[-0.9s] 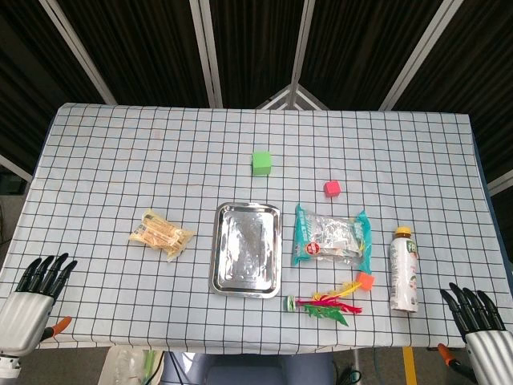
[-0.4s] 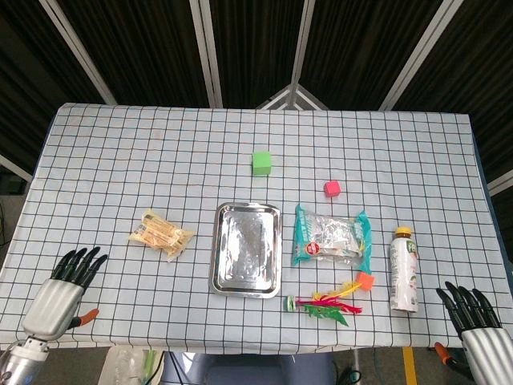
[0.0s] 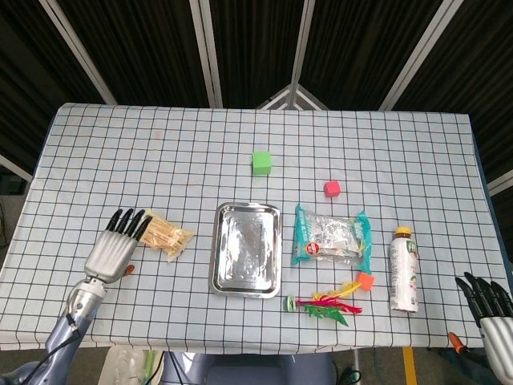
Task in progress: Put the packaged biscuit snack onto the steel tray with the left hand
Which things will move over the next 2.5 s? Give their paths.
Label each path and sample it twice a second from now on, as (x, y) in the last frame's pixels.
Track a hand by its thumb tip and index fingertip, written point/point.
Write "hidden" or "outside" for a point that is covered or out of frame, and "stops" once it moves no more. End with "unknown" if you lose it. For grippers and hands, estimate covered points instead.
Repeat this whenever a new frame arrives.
packaged biscuit snack: (162, 235) (162, 235) (167, 237) (176, 235) (231, 224) (248, 233)
left robot hand: (133, 266)/(151, 217) (156, 250)/(172, 206) (158, 250)/(173, 210) (172, 248)/(189, 207) (230, 238)/(248, 199) (243, 249)/(264, 211)
right robot hand: (450, 334)/(456, 278) (466, 326)/(478, 270) (461, 323)/(471, 269) (459, 321)/(470, 266) (464, 317)/(475, 263) (468, 315)/(482, 261)

